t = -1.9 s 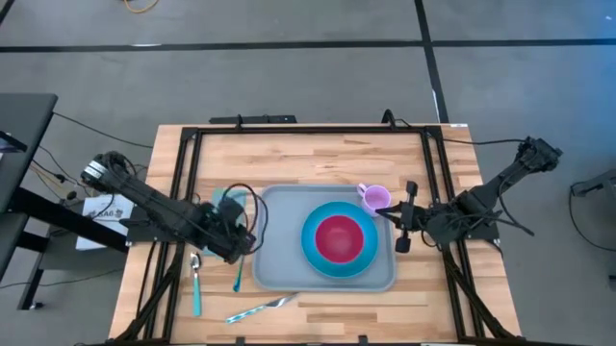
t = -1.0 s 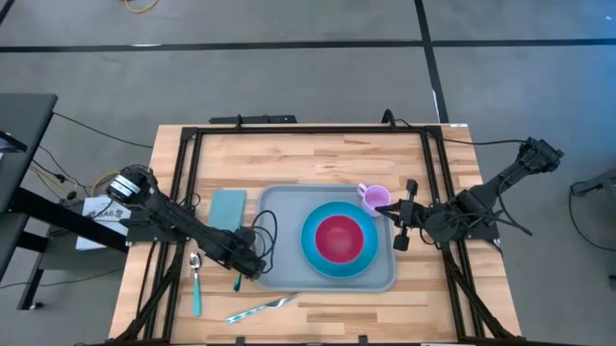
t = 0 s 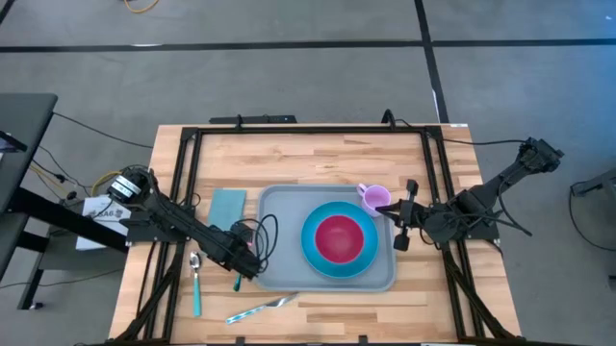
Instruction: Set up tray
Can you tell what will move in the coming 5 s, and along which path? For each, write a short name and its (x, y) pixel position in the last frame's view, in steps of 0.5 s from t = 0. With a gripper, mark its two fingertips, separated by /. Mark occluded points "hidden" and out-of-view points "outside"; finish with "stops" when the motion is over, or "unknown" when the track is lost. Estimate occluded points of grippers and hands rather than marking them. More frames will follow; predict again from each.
light teal napkin: (224, 222) (224, 222) (224, 222) (224, 222) (224, 221) (232, 223) (252, 229) (272, 235) (280, 238) stops
robot's left gripper: (231, 249)/(238, 254) (232, 247)/(238, 253) (225, 251)/(233, 258) (228, 245)/(236, 252) (225, 245)/(234, 252) (229, 247)/(229, 248) (256, 239)/(256, 239) (280, 250)/(280, 251) (290, 259)/(292, 263) (297, 261)/(300, 269) (285, 237)/(286, 238)

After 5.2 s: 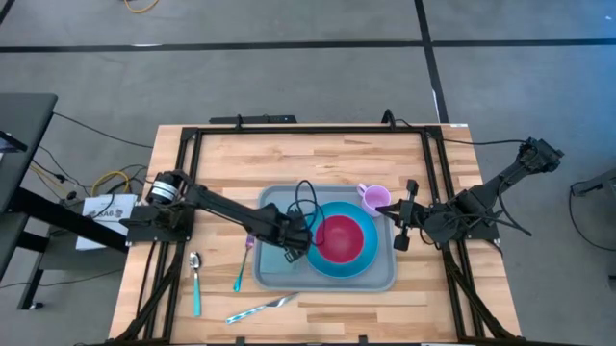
robot's left gripper: (287, 233)/(287, 233) (281, 231)/(281, 231) (282, 223)/(282, 223) (286, 230)/(286, 230) (286, 221)/(286, 221) (286, 218)/(286, 218) (286, 217)/(286, 217) (289, 218)/(289, 218) (288, 217)/(288, 217) (288, 211)/(288, 211) (288, 209)/(288, 209)

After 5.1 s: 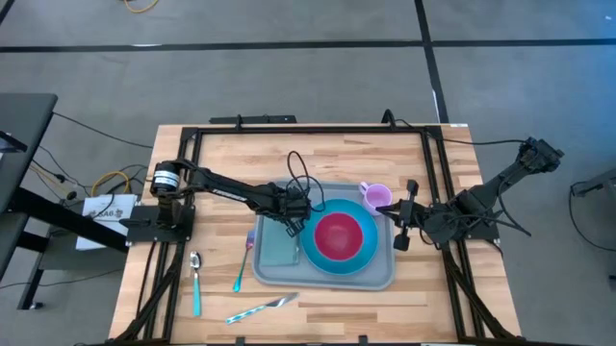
robot's left gripper: (288, 212)/(288, 212) (286, 213)/(286, 213) (251, 249)/(251, 249) (242, 269)/(245, 271) (237, 259)/(245, 262) (234, 255)/(241, 257) (239, 260)/(247, 262) (242, 266)/(249, 268) (245, 257)/(252, 260) (245, 254)/(249, 255) (245, 247)/(246, 247)
robot's right gripper: (376, 209)/(376, 209) (377, 209)/(377, 209) (376, 208)/(376, 208) (371, 194)/(371, 194) (371, 182)/(371, 182) (372, 175)/(372, 175) (370, 178)/(370, 178) stops

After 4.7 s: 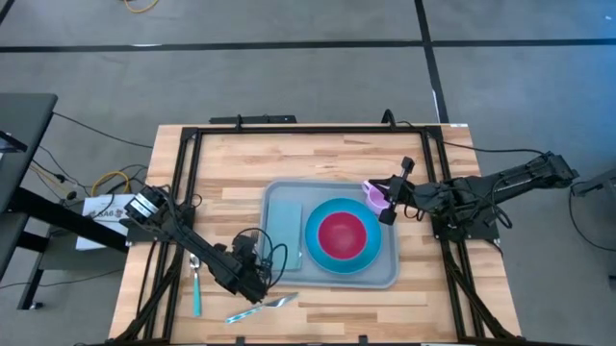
iridescent fork: (246, 260) (254, 249) (275, 225) (275, 231) stops
robot's left gripper: (248, 253)/(248, 254) (260, 238)/(260, 238) (279, 219)/(279, 219) (278, 226)/(278, 226) (278, 226)/(279, 226) (277, 226)/(278, 227) (279, 227)/(280, 227) (283, 228)/(285, 228) (284, 227)/(287, 228) (274, 232)/(278, 235) (230, 274)/(235, 276)

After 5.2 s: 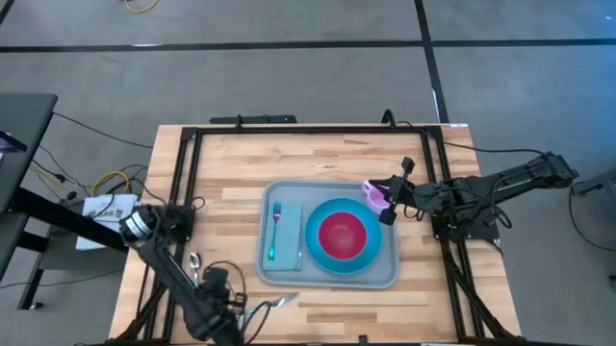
teal-handled spoon: (196, 284) (196, 284) (196, 283) (196, 282) (196, 281) (196, 281) (212, 275) (241, 251) (268, 231) (282, 227) (281, 230)
robot's left gripper: (211, 289)/(216, 290) (191, 282)/(196, 283) (194, 275)/(199, 277) (193, 276)/(198, 277) (188, 272)/(193, 273) (187, 274)/(192, 275) (207, 274)/(208, 274) (254, 248)/(254, 248) (282, 216)/(282, 216) (286, 222)/(286, 222) (284, 223)/(284, 223)

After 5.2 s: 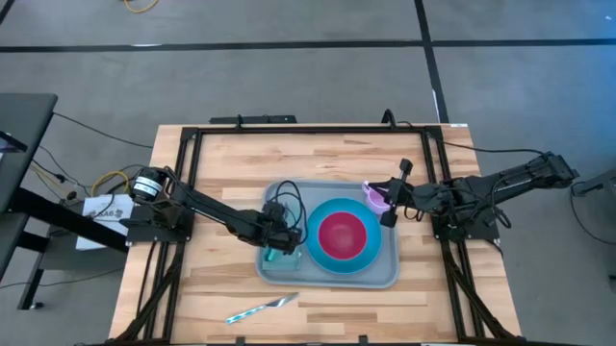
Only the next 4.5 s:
robot's left gripper: (283, 225)/(283, 225) (281, 225)/(281, 225) (283, 225)/(288, 227) (284, 222)/(288, 225) (288, 226)/(292, 229) (292, 228)/(292, 228) (288, 223)/(289, 223) (286, 221)/(290, 222) (287, 232)/(292, 234) (281, 240)/(283, 242)

